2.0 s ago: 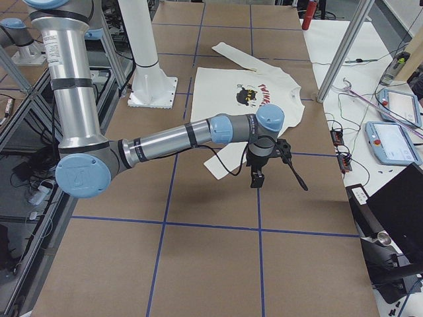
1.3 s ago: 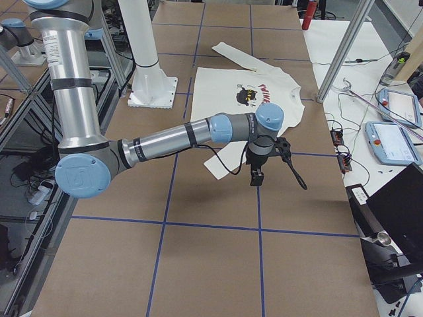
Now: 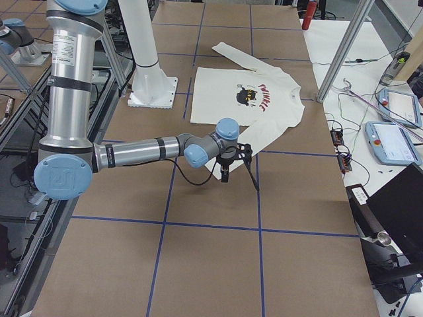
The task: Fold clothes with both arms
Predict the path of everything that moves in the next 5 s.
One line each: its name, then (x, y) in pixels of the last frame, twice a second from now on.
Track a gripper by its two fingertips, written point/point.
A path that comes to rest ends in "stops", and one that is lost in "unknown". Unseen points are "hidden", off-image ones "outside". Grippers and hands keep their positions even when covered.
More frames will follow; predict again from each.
cream long-sleeve printed shirt: (247, 101) (247, 101) (247, 101) (247, 101) (247, 101) (247, 100) (248, 98) (248, 96) (248, 94) stops
robot's right gripper: (224, 164)/(224, 181) (224, 167)/(220, 182) (221, 168)/(217, 183) (219, 174)/(217, 181) (219, 173)/(218, 174) (219, 161)/(219, 162) (231, 135)/(231, 135) (246, 94)/(246, 94) (249, 68)/(249, 68) (250, 55)/(250, 55) (249, 57)/(249, 60)

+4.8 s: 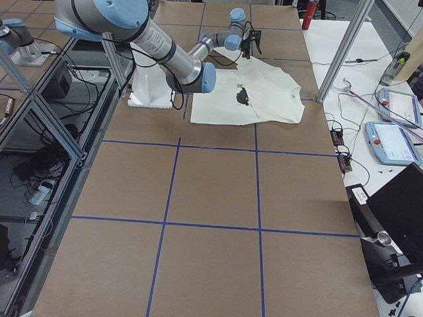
robot's left gripper: outside (247, 15)/(245, 18) (226, 30)/(226, 33) (219, 39)/(219, 43) (220, 42)/(220, 46) (222, 43)/(222, 47) (221, 45)/(221, 45) (220, 44)/(220, 44) (238, 46)/(238, 46) (258, 65)/(258, 65) (246, 94)/(246, 95)
robot's right gripper: (249, 58)/(249, 59) (253, 51)/(252, 59) (261, 64)/(258, 78) (269, 83)/(267, 98) (270, 86)/(268, 101) (270, 86)/(268, 102) (269, 86)/(268, 101) (268, 86)/(267, 102) (261, 91)/(259, 107) (258, 95)/(257, 111) (258, 94)/(256, 110)

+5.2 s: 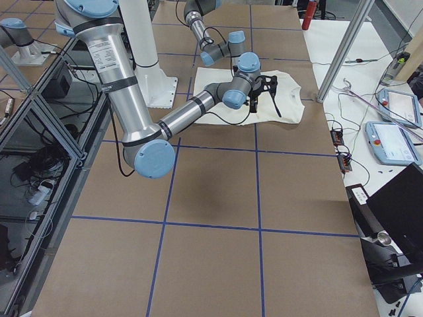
robot's left gripper: (245, 101)/(245, 101) (246, 107)/(246, 107) (244, 101)/(247, 103) (245, 78)/(247, 78) (242, 66)/(244, 67) (240, 65)/(242, 66) stops
robot's right gripper: (257, 95)/(255, 111) (251, 104)/(251, 121) (250, 106)/(250, 122) (236, 105)/(234, 120) (214, 104)/(208, 118) (202, 110)/(195, 122) (198, 114)/(190, 125) (194, 116)/(187, 127) (192, 115)/(186, 124) (192, 118)/(188, 124) (192, 120)/(189, 123)

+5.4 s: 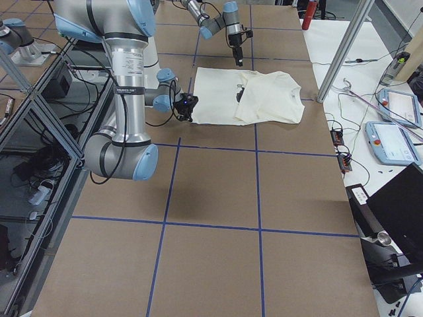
cream long-sleeve printed shirt: (246, 97) (246, 97) (246, 97) (246, 97) (246, 97) (246, 97) (246, 97) (244, 95) (239, 94) (237, 94) (243, 95)
robot's left gripper: (238, 66)/(241, 67) (238, 65)/(241, 66) (217, 66)/(221, 70) (198, 68)/(202, 73) (196, 68)/(199, 73) (197, 69)/(199, 72) (197, 69)/(197, 69) (195, 66)/(195, 66) (187, 61)/(187, 61) (190, 57)/(190, 57) (213, 56)/(213, 56)
robot's right gripper: (191, 121)/(191, 121) (193, 118)/(193, 118) (194, 116)/(194, 116) (195, 114)/(195, 115) (195, 114)/(195, 114) (195, 114)/(195, 114) (195, 114)/(195, 114) (194, 112)/(194, 112) (182, 109)/(182, 109) (188, 101)/(188, 101) (216, 102)/(216, 102)

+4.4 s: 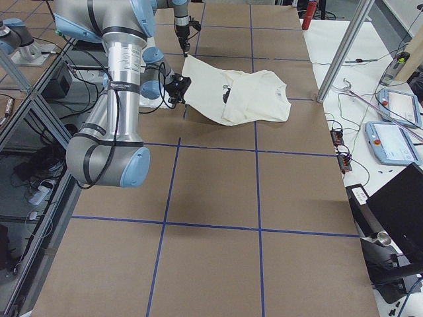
cream long-sleeve printed shirt: (235, 93) (242, 95) (248, 96) (253, 98) (255, 97) stops
robot's left gripper: (187, 58)/(187, 58) (206, 56)/(206, 56) (231, 57)/(232, 57) (251, 61)/(252, 61) (260, 65)/(260, 65) (262, 70)/(262, 70) (263, 70)/(263, 70) (262, 68)/(263, 69) (260, 64)/(261, 66) (259, 61)/(260, 63) (258, 60)/(259, 62)
robot's right gripper: (184, 103)/(184, 103) (208, 100)/(208, 100) (240, 105)/(240, 105) (262, 110)/(262, 110) (268, 112)/(268, 112) (270, 115)/(270, 115) (273, 117)/(273, 117) (277, 116)/(277, 116) (279, 111)/(277, 115) (261, 107)/(257, 115) (243, 112)/(237, 121)

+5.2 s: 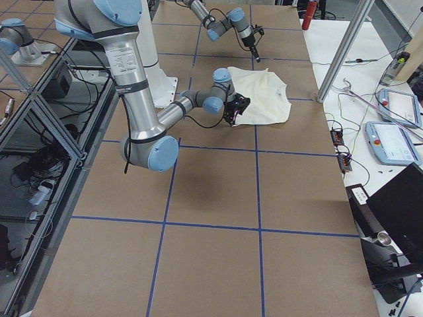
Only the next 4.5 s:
cream long-sleeve printed shirt: (258, 97) (256, 98) (253, 100) (247, 102) (229, 106) (211, 110) (205, 111) (206, 111) (207, 110) (209, 109)
robot's left gripper: (258, 60)/(259, 62) (258, 59)/(259, 62) (258, 59)/(259, 62) (258, 59)/(259, 61) (253, 57)/(254, 59) (238, 57)/(240, 57) (213, 74)/(216, 75) (209, 80)/(212, 82) (213, 81)/(215, 82) (219, 79)/(219, 79)
robot's right gripper: (241, 115)/(234, 124) (239, 118)/(233, 126) (236, 119)/(236, 120) (212, 106)/(212, 106) (174, 97)/(174, 97) (169, 97)/(165, 104) (208, 98)/(200, 112) (221, 102)/(212, 116) stops

